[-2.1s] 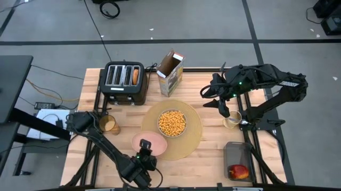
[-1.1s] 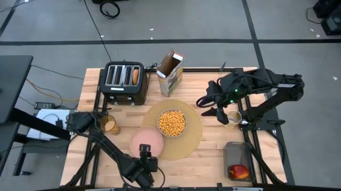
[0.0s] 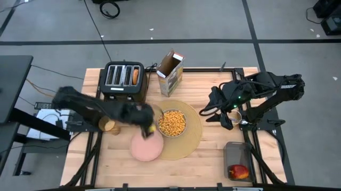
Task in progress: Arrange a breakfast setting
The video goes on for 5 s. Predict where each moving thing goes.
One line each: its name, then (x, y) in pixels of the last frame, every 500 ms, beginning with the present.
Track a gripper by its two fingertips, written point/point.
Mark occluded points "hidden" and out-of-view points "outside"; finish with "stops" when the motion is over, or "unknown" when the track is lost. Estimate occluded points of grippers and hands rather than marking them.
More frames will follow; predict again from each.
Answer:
bagel half: (135, 77) (135, 77) (135, 77) (135, 77) (135, 77) (136, 80) (140, 90) (144, 116) (147, 142) stops
robot's left gripper: (148, 119)/(152, 125) (134, 76)/(140, 77) (133, 71)/(140, 72) (132, 71)/(137, 72) (133, 74)/(138, 74) (134, 70)/(136, 70) (137, 61)/(138, 62) (146, 111)/(147, 112) (148, 137)/(148, 138) (147, 139)/(147, 141) (147, 137)/(148, 139)
robot's right gripper: (205, 122)/(203, 112) (205, 123)/(204, 114) (206, 125)/(206, 115) (207, 125)/(206, 116) (208, 127)/(208, 117) (213, 125)/(212, 115) (211, 118)/(210, 108) (210, 118)/(210, 108) (210, 118)/(210, 108) (206, 119)/(206, 110) (206, 120)/(205, 110)

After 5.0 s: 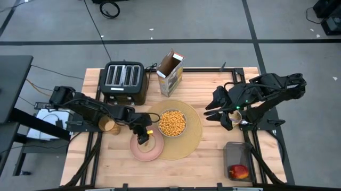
robot's left gripper: (147, 137)/(148, 139) (146, 135)/(148, 139) (153, 132)/(154, 137) (167, 126)/(167, 132) (169, 127)/(169, 133) (170, 124)/(170, 130) (172, 120)/(172, 125) (171, 120)/(173, 125) (171, 115)/(173, 119) (171, 116)/(173, 119) (170, 119)/(173, 123)
robot's right gripper: (206, 120)/(205, 110) (206, 120)/(205, 110) (211, 120)/(213, 111) (229, 125)/(232, 118) (239, 127)/(240, 120) (233, 131)/(234, 124) (222, 126)/(223, 119) (241, 123)/(240, 116) (243, 126)/(241, 118) (240, 121)/(239, 114) (234, 119)/(233, 112)

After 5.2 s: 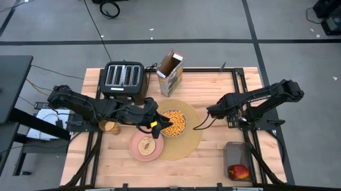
robot's right gripper: (232, 117)/(231, 110) (229, 109)/(229, 102) (239, 116)/(236, 109) (242, 120)/(238, 113) (240, 119)/(237, 112) (239, 117)/(237, 112) (240, 116)/(239, 113) (240, 117)/(238, 112) (235, 111)/(235, 110) (233, 112)/(232, 111) (234, 106)/(236, 101)

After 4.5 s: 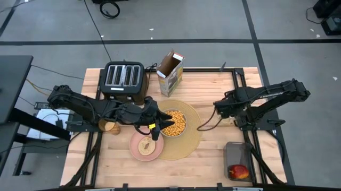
spoon with lavender handle: hidden hidden (227, 114) (227, 114) (227, 114) (228, 114) (228, 113) (228, 113) (228, 113) (228, 112) (227, 105)
robot's right gripper: (233, 112)/(232, 111) (234, 106)/(236, 101) (234, 106)/(236, 103) (233, 110)/(235, 108) (235, 109)/(236, 107) (237, 106)/(237, 103) (233, 100)/(235, 97) (235, 104)/(238, 101) (236, 110)/(240, 107) (239, 107)/(240, 106) (238, 99)/(238, 99)

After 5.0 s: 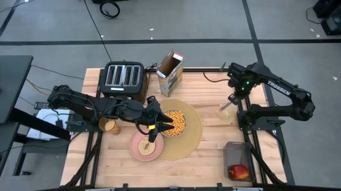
gold wire utensil holder: (226, 111) (222, 109) (218, 107) stops
spoon with lavender handle: (227, 105) (221, 110) (215, 115) (203, 126) (197, 133) (196, 133) (194, 131) (193, 129) stops
robot's left gripper: (174, 121)/(174, 127) (174, 118)/(175, 124) (179, 110)/(181, 115) (172, 119)/(173, 124) (169, 125)/(169, 131) (166, 135)/(165, 140) (167, 130)/(167, 136) (168, 130)/(167, 135) (168, 129)/(168, 134) (168, 129)/(168, 134) (166, 125)/(166, 132)
robot's right gripper: (238, 99)/(238, 99) (235, 86)/(235, 86) (224, 100)/(224, 100) (205, 115)/(205, 115) (198, 122)/(198, 122) (199, 119)/(199, 119) (197, 120)/(197, 120) (196, 119)/(196, 118) (197, 119)/(196, 117) (199, 114)/(197, 110) (195, 125)/(198, 123)

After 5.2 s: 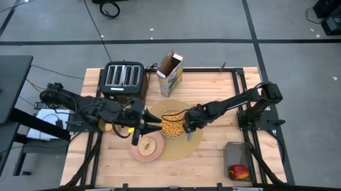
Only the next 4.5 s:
gold wire utensil holder: (217, 107) (217, 107) (217, 107) (217, 107) (217, 107) (217, 107) (217, 107) (222, 111) (227, 117) (228, 118)
robot's left gripper: (163, 122)/(162, 129) (159, 123)/(158, 130) (159, 123)/(158, 129) (159, 121)/(159, 128) (160, 121)/(159, 128) (158, 124)/(157, 131) (156, 128)/(155, 134) (156, 127)/(156, 134) (151, 130)/(152, 135) (133, 131)/(135, 135)
robot's right gripper: (190, 129)/(195, 127) (190, 129)/(195, 127) (192, 129)/(197, 127) (192, 129)/(195, 126) (193, 126)/(197, 123) (207, 103)/(211, 99) (216, 105)/(221, 103) (220, 113)/(224, 111) (230, 122)/(234, 119) (217, 106)/(220, 104)

